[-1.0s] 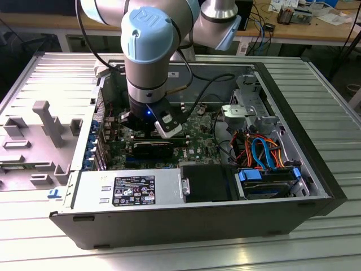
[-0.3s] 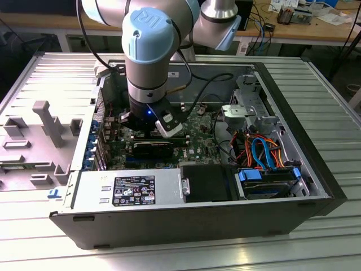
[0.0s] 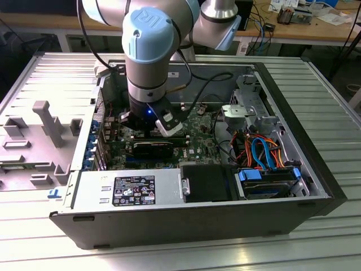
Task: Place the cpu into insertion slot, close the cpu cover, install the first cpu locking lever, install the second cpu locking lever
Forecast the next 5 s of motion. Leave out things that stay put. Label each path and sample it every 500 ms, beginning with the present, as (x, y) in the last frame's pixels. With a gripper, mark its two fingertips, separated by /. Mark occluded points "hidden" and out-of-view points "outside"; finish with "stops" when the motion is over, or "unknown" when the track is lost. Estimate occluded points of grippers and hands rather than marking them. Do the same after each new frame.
gripper: (147, 134)/(147, 134) (147, 133)/(147, 133) (147, 132)/(147, 132) (147, 133)/(147, 133) (147, 134)/(147, 134) (150, 132)/(150, 132) (157, 132)/(157, 132) (161, 131)/(160, 131) (162, 128)/(162, 128) stops

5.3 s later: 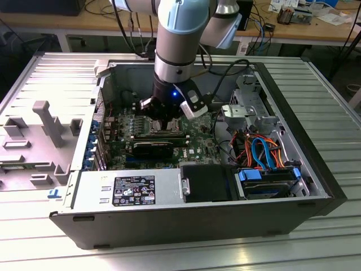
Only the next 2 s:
gripper: (164, 126)/(163, 126) (164, 123)/(164, 123) (164, 121)/(164, 121) (164, 117)/(164, 117) (165, 115)/(164, 115)

